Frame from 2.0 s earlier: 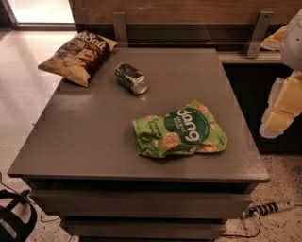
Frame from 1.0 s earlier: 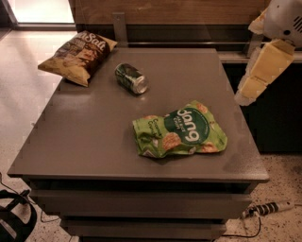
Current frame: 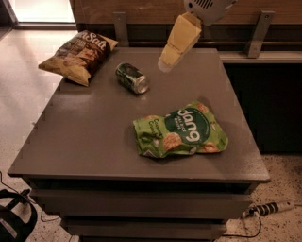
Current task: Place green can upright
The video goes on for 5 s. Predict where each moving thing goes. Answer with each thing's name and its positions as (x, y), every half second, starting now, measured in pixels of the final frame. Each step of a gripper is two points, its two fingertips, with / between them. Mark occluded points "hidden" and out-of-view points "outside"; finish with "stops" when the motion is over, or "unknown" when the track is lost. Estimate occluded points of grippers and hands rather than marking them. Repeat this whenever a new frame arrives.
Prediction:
robot gripper: (163, 69)/(198, 17) (153, 65)/(194, 20) (142, 61)/(189, 22) (130, 59)/(181, 25) (117, 58)/(167, 26) (109, 64)/(158, 33) (107, 70)/(154, 41) (109, 76)/(155, 49) (110, 79)/(156, 55) (109, 84)/(157, 60) (108, 88)/(155, 65)

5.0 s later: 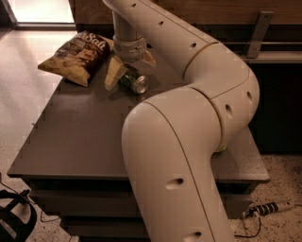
green soda can: (132, 78) (132, 78) (132, 78) (132, 78) (131, 78) (130, 77) (129, 74) (144, 61) (154, 51) (157, 47) (157, 45)
robot gripper: (108, 88)/(155, 65) (108, 93)/(149, 74) (114, 91)/(144, 76) (120, 88)/(140, 75) (120, 87)/(139, 74) (119, 86)/(138, 73) (118, 83)/(138, 70) (129, 67)/(149, 55) (139, 58)/(154, 46) (143, 53)/(155, 41) (144, 52)/(154, 38)

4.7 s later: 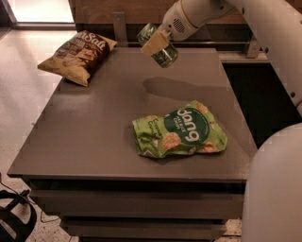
green soda can: (158, 45) (157, 45) (151, 47) (144, 51) (136, 55) (136, 58) (136, 60) (138, 62) (139, 63) (140, 65) (142, 66)
robot gripper: (144, 52)/(155, 39) (144, 52)/(153, 38) (139, 54)/(148, 40) (131, 56)/(141, 43) (124, 59)/(134, 45) (124, 60)/(134, 48) (124, 62)/(134, 51) (126, 64)/(136, 52) (127, 65)/(138, 53) (128, 66)/(139, 55) (129, 67)/(140, 56)

